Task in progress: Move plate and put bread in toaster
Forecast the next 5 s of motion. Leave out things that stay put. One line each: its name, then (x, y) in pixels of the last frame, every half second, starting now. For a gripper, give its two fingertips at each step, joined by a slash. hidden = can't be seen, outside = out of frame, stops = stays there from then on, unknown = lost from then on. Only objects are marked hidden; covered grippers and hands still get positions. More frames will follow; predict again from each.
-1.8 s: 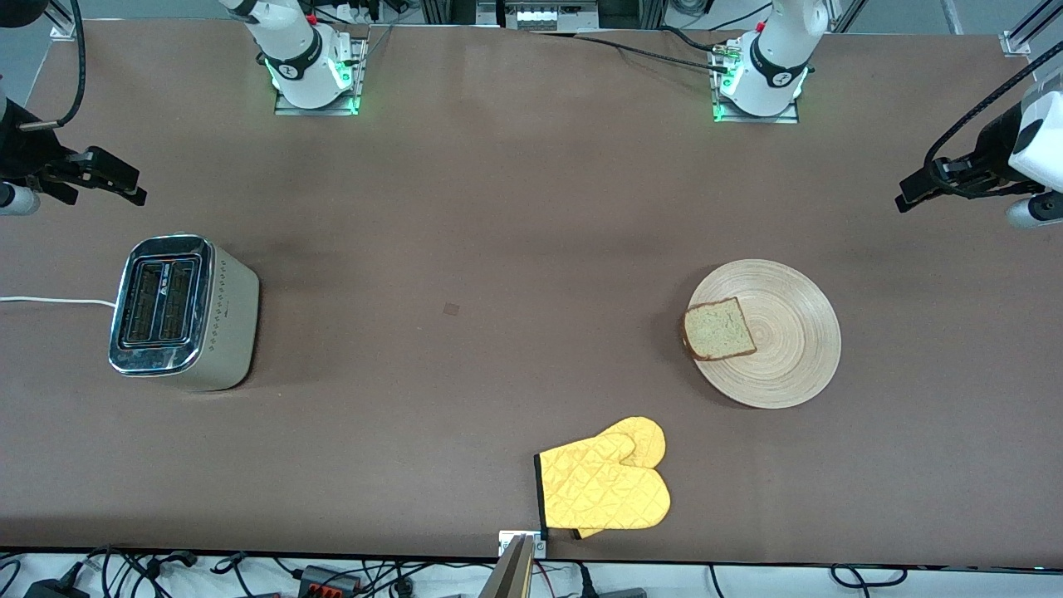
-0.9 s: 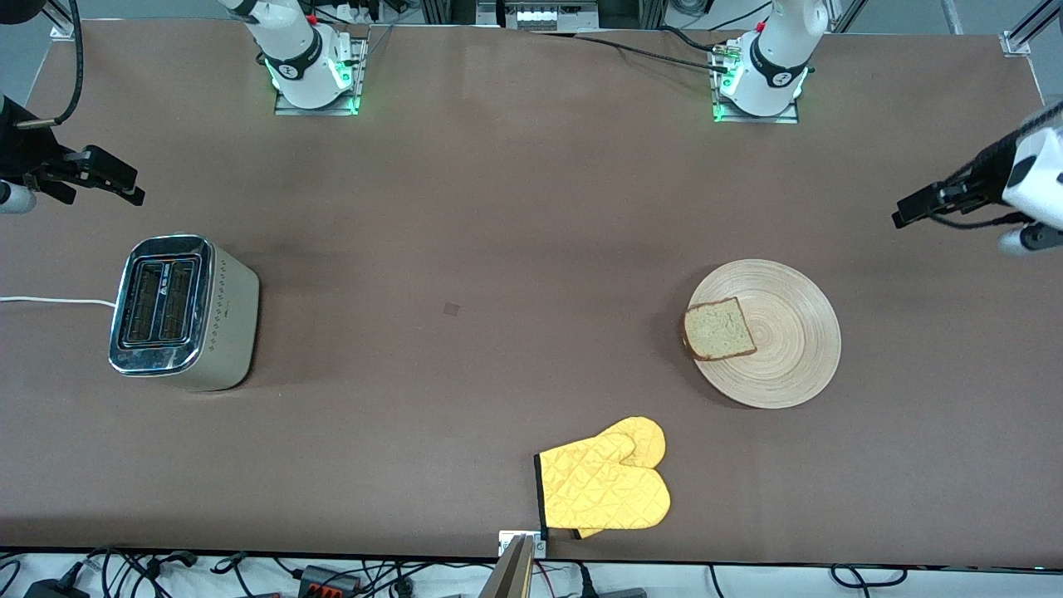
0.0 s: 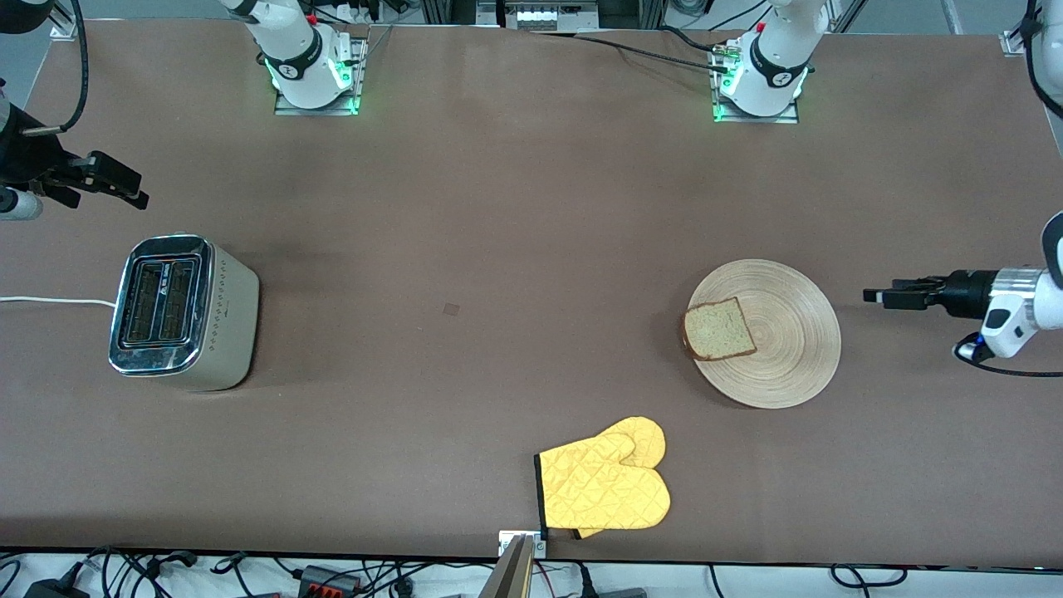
round wooden plate: (764, 334) (764, 334) (764, 334) (761, 335) (745, 342) (696, 348) (625, 340) (567, 325) (511, 310) (499, 306) (487, 301)
slice of bread: (718, 329) (718, 329) (718, 329) (714, 331) (697, 341) (646, 348) (576, 339) (518, 320) (463, 302) (451, 297) (440, 293)
robot's left gripper: (864, 294)/(890, 286) (838, 304)/(858, 302) (818, 312)/(836, 311) (807, 311)/(820, 310) (800, 316)/(803, 316) (748, 321)/(749, 321) (680, 312)/(682, 312) (628, 302)/(629, 302) (568, 291)/(570, 292) (541, 284)/(543, 285) (544, 289)/(554, 294)
robot's right gripper: (80, 202)/(142, 203) (81, 202)/(143, 204) (82, 203)/(144, 204) (82, 203)/(144, 205) (83, 198)/(144, 199) (82, 198)/(143, 200) (81, 198)/(143, 200) (81, 198)/(143, 199) (83, 199)/(144, 200) (123, 233)/(180, 234) (212, 260)/(265, 255)

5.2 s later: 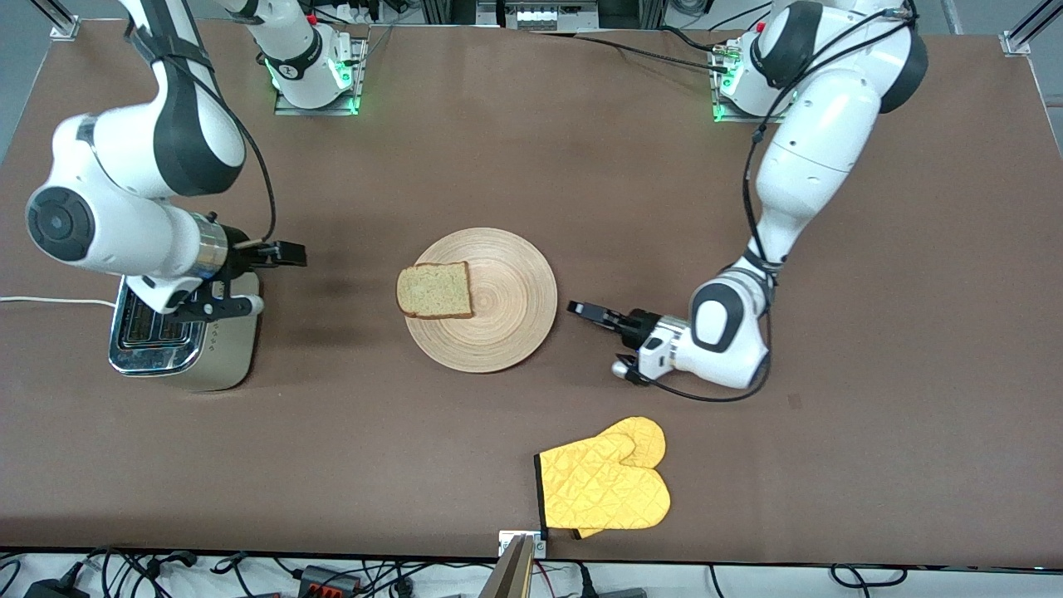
slice of bread: (435, 291) (435, 291) (435, 291) (435, 291) (435, 291) (435, 291) (435, 291) (428, 294) (349, 296) (222, 287) (152, 288)
robot's left gripper: (569, 305)/(581, 311) (679, 305)/(690, 314) (810, 294)/(824, 302) (889, 263)/(941, 286) (880, 249)/(947, 265) (850, 247)/(920, 255) (838, 222)/(904, 222) (827, 223)/(891, 220) (825, 219)/(890, 217) (829, 219)/(893, 216) (821, 216)/(884, 214)
robot's right gripper: (252, 266)/(301, 261) (311, 280)/(348, 279) (364, 286)/(392, 287) (383, 288)/(409, 289) (393, 288)/(407, 289) (397, 289)/(405, 289) (400, 289)/(403, 289) (400, 288)/(403, 288) (320, 290)/(324, 290) (181, 262)/(186, 262) (99, 267)/(106, 269)

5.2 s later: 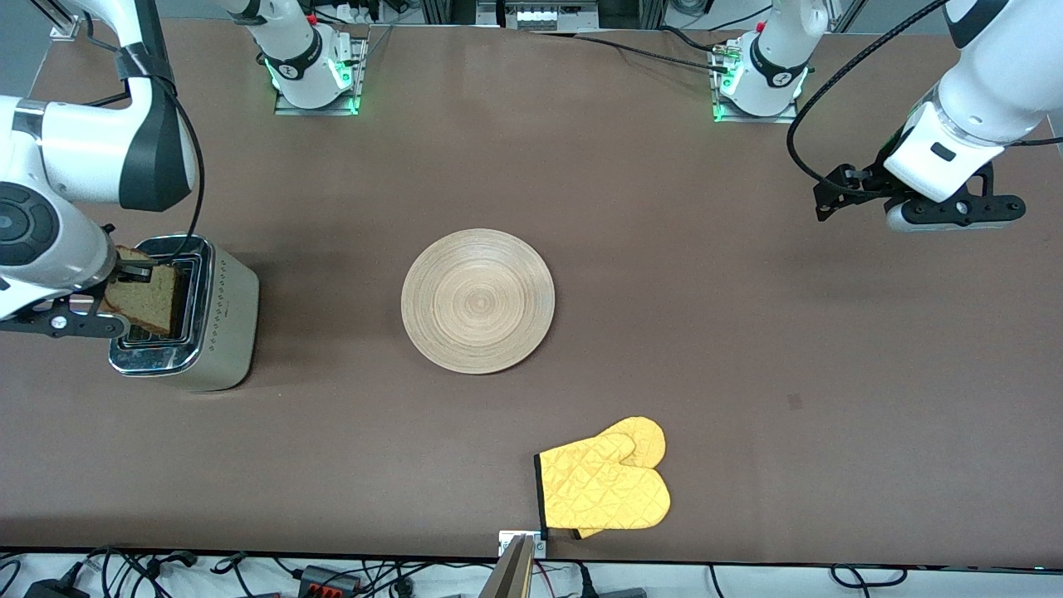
slice of bread: (143, 294) (153, 293) (162, 297) stops
robot's right gripper: (104, 272)/(110, 273) (115, 272)/(121, 273) (132, 281)/(138, 282) (131, 283)/(169, 287) (117, 266)/(182, 275) (93, 272)/(157, 278) (54, 272)/(117, 277) (56, 244)/(122, 248) (75, 204)/(138, 207) stops

